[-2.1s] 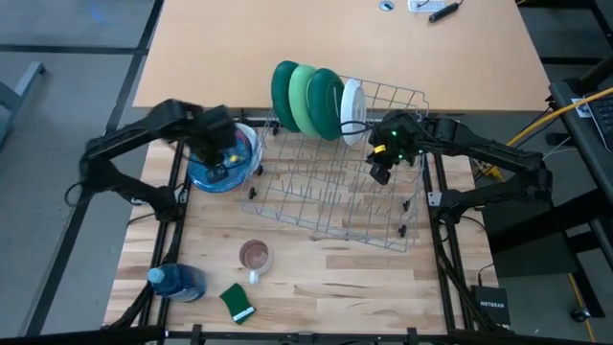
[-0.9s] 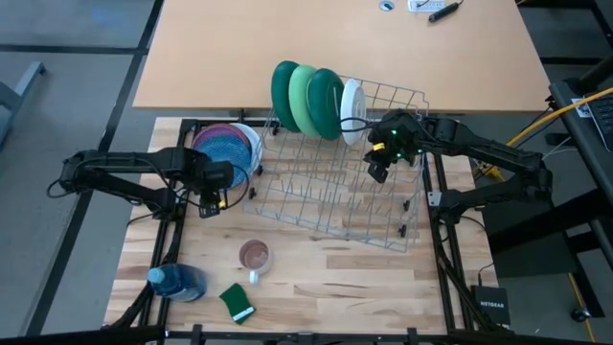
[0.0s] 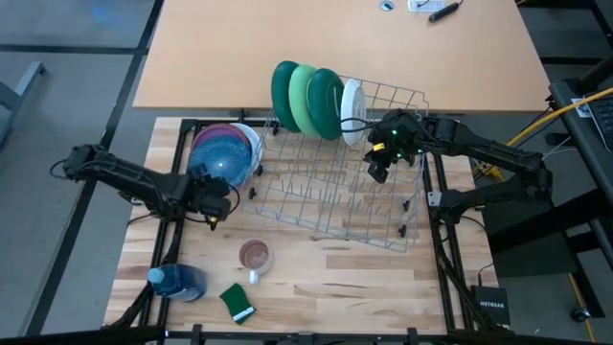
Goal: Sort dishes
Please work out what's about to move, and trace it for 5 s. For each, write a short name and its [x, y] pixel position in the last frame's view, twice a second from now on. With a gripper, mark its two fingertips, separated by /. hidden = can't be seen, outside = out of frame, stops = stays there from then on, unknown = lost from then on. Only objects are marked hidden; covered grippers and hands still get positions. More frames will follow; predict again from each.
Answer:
robot's left gripper: [215, 184]/[219, 194] [216, 188]/[220, 198] [217, 184]/[221, 194] [217, 184]/[221, 194] [216, 186]/[219, 192] [217, 188]/[217, 188] [219, 188]/[219, 188] [220, 184]/[220, 185] [217, 181]/[217, 181] [215, 178]/[215, 178] [213, 177]/[213, 177]
robot's right gripper: [364, 160]/[366, 157] [364, 160]/[366, 157] [364, 160]/[366, 157] [364, 160]/[366, 157] [364, 160]/[366, 157] [364, 160]/[366, 157] [364, 160]/[366, 157] [364, 160]/[366, 157] [364, 160]/[366, 157] [345, 155]/[345, 152] [310, 159]/[310, 155]

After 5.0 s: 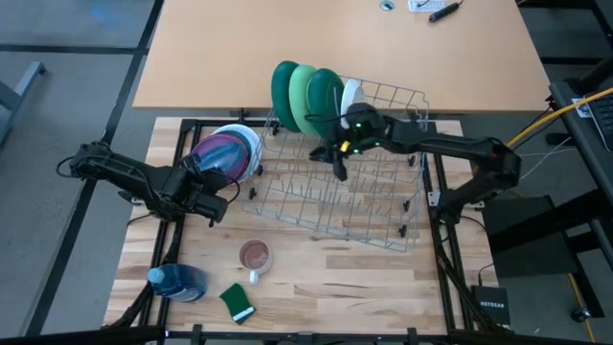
robot's left gripper: [213, 177]/[213, 177] [212, 177]/[212, 177] [215, 178]/[215, 178] [217, 179]/[217, 179] [221, 180]/[221, 180] [221, 180]/[221, 180] [223, 181]/[223, 181] [225, 181]/[225, 181] stops
robot's right gripper: [310, 159]/[310, 155] [282, 156]/[281, 145] [258, 166]/[256, 153] [244, 172]/[242, 160] [244, 176]/[242, 164] [245, 175]/[242, 163] [243, 173]/[241, 164] [243, 171]/[242, 166] [242, 172]/[242, 168] [240, 179]/[239, 172] [240, 180]/[239, 172]

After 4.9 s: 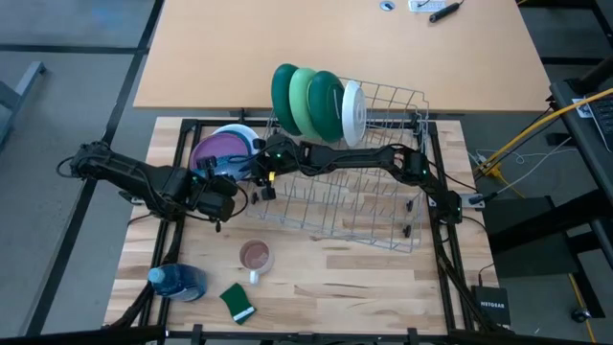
blue plate with white underside: [222, 171] [221, 171] [220, 171] [219, 170] [218, 169] [218, 168] [218, 166] [215, 163] [211, 157] [220, 154] [247, 162]
robot's left gripper: [228, 183]/[228, 183] [228, 184]/[228, 184] [227, 183]/[227, 183] [224, 181]/[224, 182] [221, 181]/[222, 187] [220, 177]/[221, 185] [218, 178]/[218, 179] [212, 174]/[212, 175] [210, 167]/[210, 168] [210, 153]/[210, 153] [240, 163]/[240, 163]
robot's right gripper: [240, 180]/[239, 172] [238, 181]/[237, 175] [238, 179]/[238, 178] [236, 178]/[236, 178] [235, 178]/[235, 178] [235, 179]/[235, 179] [235, 179]/[234, 175] [235, 170]/[235, 160] [246, 149]/[248, 139] [292, 148]/[293, 138] [330, 145]/[333, 135]

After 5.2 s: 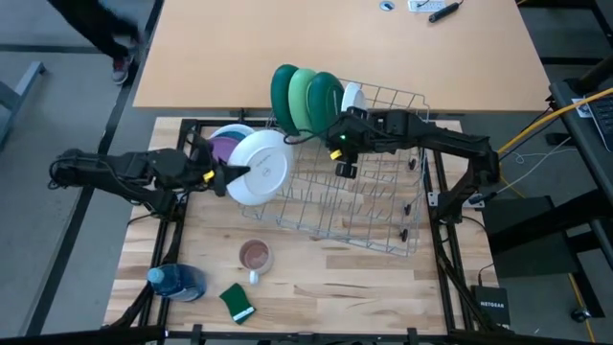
blue plate with white underside: [260, 168] [263, 168] [274, 170] [276, 171] stops
robot's left gripper: [249, 167]/[249, 167] [255, 165]/[255, 165] [269, 167]/[269, 167] [273, 173]/[276, 174] [268, 172]/[274, 176] [243, 166]/[249, 172] [222, 179]/[226, 188] [218, 186]/[220, 195] [220, 185]/[222, 194] [219, 180]/[222, 189] [218, 179]/[221, 188]
robot's right gripper: [336, 149]/[338, 139] [349, 154]/[352, 144] [358, 166]/[362, 157] [357, 172]/[361, 164] [356, 173]/[359, 165] [356, 173]/[359, 165] [354, 178]/[357, 170] stops

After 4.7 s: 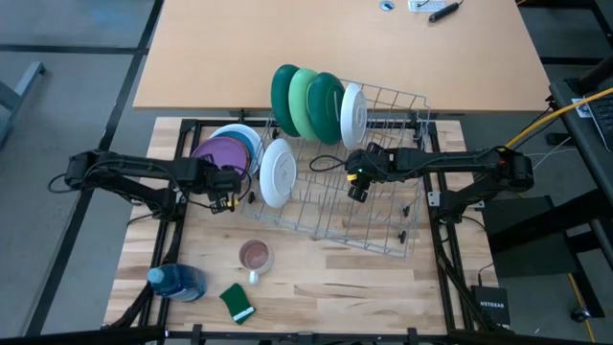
purple plate: [219, 163] [219, 163] [219, 163] [218, 161] [215, 160] [213, 156] [216, 140] [218, 125] [279, 142] [337, 165] [379, 204]
robot's left gripper: [218, 179]/[221, 187] [218, 179]/[221, 188] [221, 179]/[225, 188] [220, 180]/[224, 189] [220, 181]/[222, 185] [219, 182]/[219, 183] [219, 174]/[219, 174] [224, 146]/[224, 146] [259, 144]/[259, 144] [327, 190]/[327, 190] [363, 224]/[363, 224]
robot's right gripper: [351, 178]/[354, 170] [351, 178]/[354, 170] [351, 178]/[354, 170] [351, 178]/[354, 170] [351, 178]/[354, 170] [351, 178]/[354, 170] [351, 178]/[355, 170] [354, 172]/[358, 164] [370, 154]/[375, 146] [396, 155]/[401, 148] [413, 156]/[417, 148]

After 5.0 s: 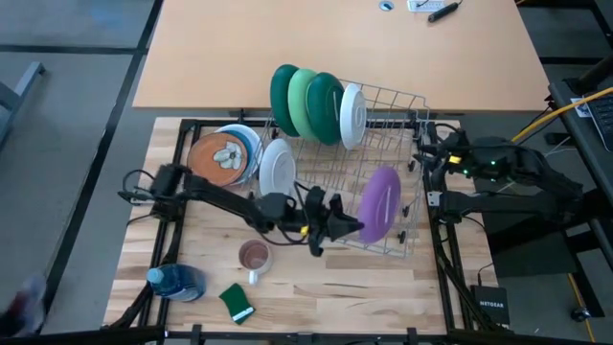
purple plate: [379, 204] [391, 200] [386, 195] [385, 197] [383, 200] [379, 209] [375, 214] stops
robot's left gripper: [363, 224]/[363, 224] [381, 221]/[381, 221] [384, 211]/[384, 211] [383, 208]/[383, 208] [382, 206]/[382, 207] [379, 204]/[382, 208] [377, 195]/[380, 199] [378, 199]/[381, 203] [378, 205]/[381, 210] [377, 203]/[380, 207] [376, 201]/[379, 205]
robot's right gripper: [413, 156]/[417, 148] [413, 156]/[418, 148] [413, 156]/[418, 148] [413, 156]/[418, 148] [414, 157]/[419, 150] [414, 158]/[419, 150] [414, 160]/[418, 153] [408, 183]/[410, 174] [397, 192]/[398, 183] [397, 208]/[394, 199] [394, 217]/[390, 210]

